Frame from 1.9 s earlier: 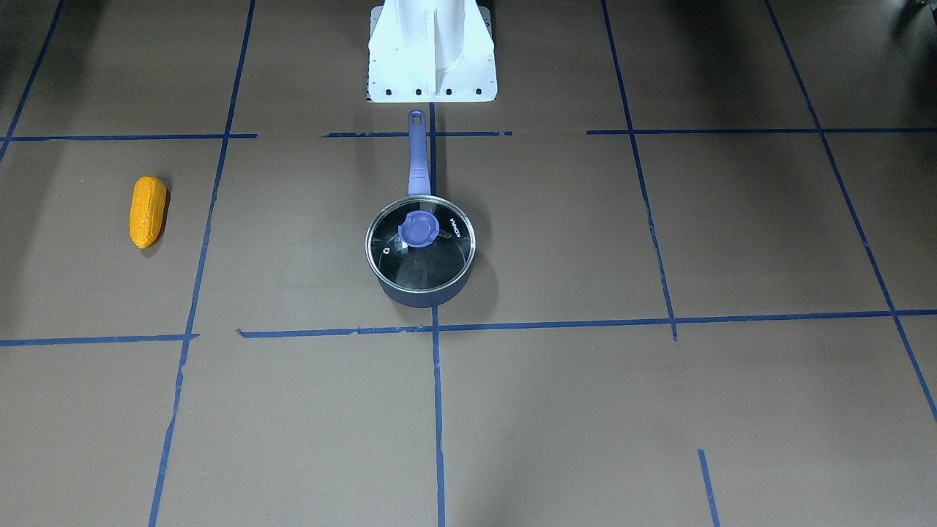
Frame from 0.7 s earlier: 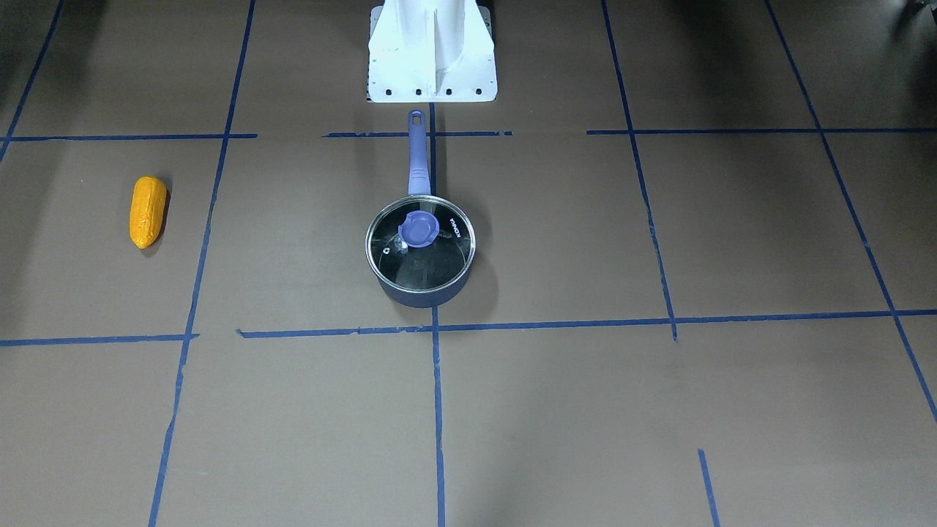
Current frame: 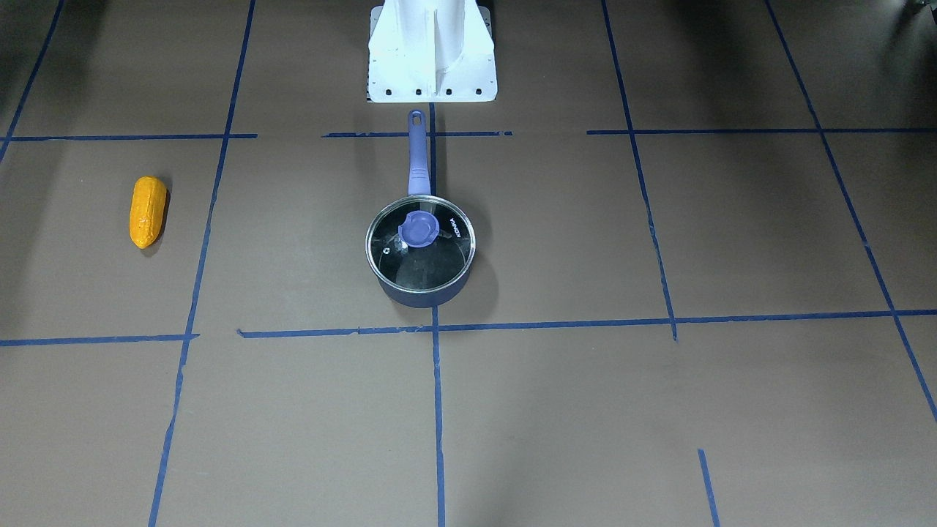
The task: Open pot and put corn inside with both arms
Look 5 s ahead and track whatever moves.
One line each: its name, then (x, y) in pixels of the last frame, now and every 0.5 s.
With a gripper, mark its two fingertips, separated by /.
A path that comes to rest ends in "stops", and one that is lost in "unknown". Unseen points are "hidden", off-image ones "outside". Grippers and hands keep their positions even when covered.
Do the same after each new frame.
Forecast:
glass lid with blue knob: (420, 242) (420, 242) (420, 242) (420, 242) (420, 242) (420, 242) (420, 242) (420, 242) (419, 242) (418, 242) (440, 238)
robot's left gripper: outside/(930, 150) (846, 134)/(790, 131) (692, 136)/(634, 137) (583, 158)/(521, 161) (495, 187)/(430, 192) (446, 220)/(385, 226) (445, 223)/(387, 229) (446, 224)/(389, 229) (444, 227)/(388, 232) (441, 230)/(391, 234) (428, 222)/(388, 224)

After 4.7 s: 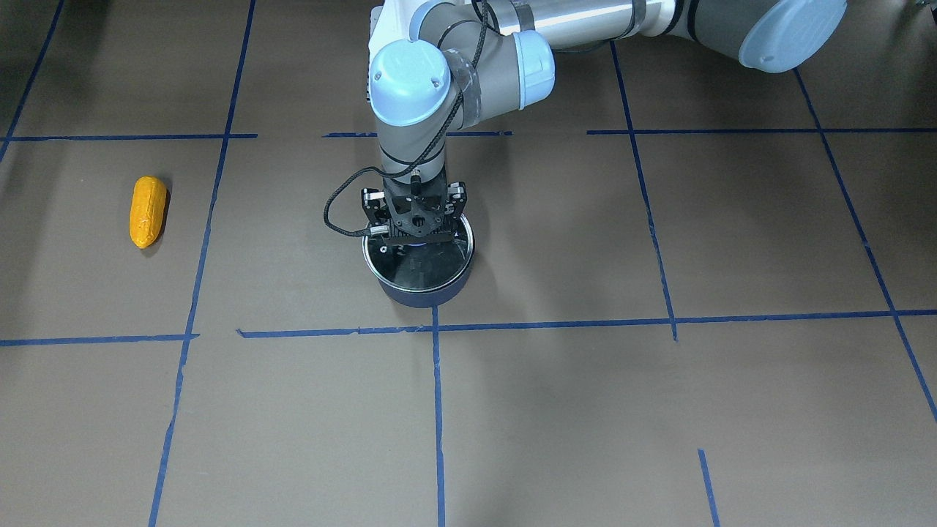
glass lid with blue knob: (417, 242) (456, 235) (494, 229) (524, 225) (545, 225) (567, 224) (572, 236) (575, 243) stops
robot's left gripper: (433, 230)/(394, 233) (433, 219)/(392, 221) (492, 210)/(452, 212) (557, 204)/(519, 206) (578, 203)/(541, 205) (584, 212)/(549, 215) (586, 229)/(552, 232) (592, 232)/(558, 234) (600, 227)/(551, 231) (604, 219)/(554, 223) (609, 209)/(557, 214)
robot's right gripper: outside outside outside outside outside (21, 239)/outside (85, 234)/(35, 233) (105, 232)/(55, 231) (118, 232)/(67, 231) (144, 227)/(95, 225) (170, 214)/(122, 212)

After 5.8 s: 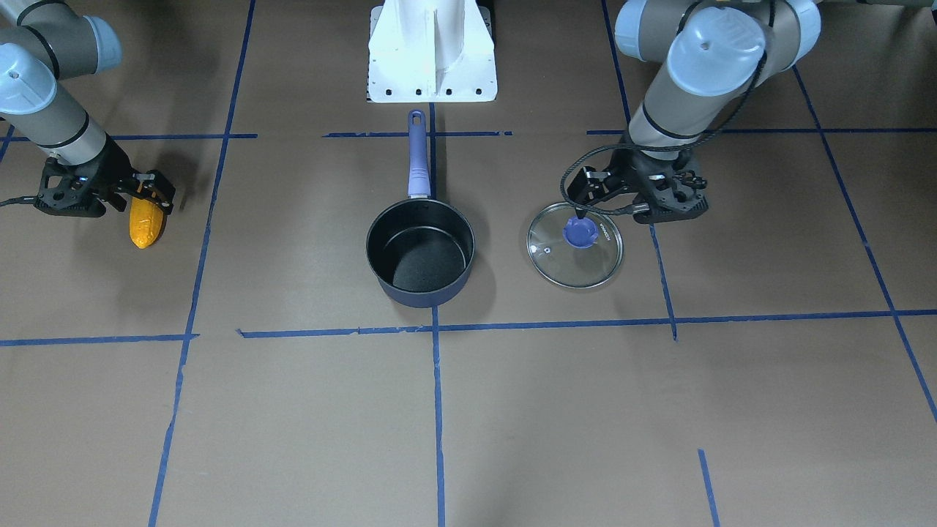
yellow corn cob: (146, 211) (145, 211) (182, 214) (223, 218) (282, 222) (365, 229) (384, 238) (404, 248) (423, 258) stops
robot's left gripper: (631, 210)/(578, 215) (691, 210)/(637, 214) (795, 212)/(738, 213) (890, 220)/(829, 217) (935, 228)/(872, 225) outside/(909, 225) outside/(914, 223) outside/(917, 223) outside/(924, 222) outside outside
robot's right gripper: (174, 210)/(128, 208) (161, 213)/(140, 212) (167, 207)/(147, 207) (219, 214)/(198, 216) (309, 209)/(285, 211) (399, 227)/(376, 227) (427, 223)/(404, 223) (441, 218)/(403, 218) (443, 219)/(387, 219) (354, 231)/(296, 232) (224, 243)/(161, 250)

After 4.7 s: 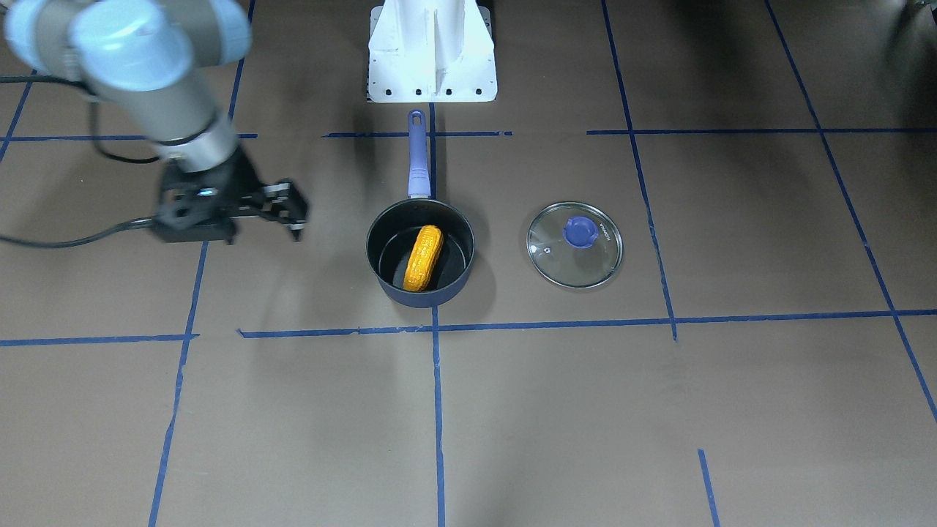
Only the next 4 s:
robot's right gripper: (302, 235)/(242, 238) (178, 247)/(114, 254) (53, 242)/outside outside outside outside outside stops

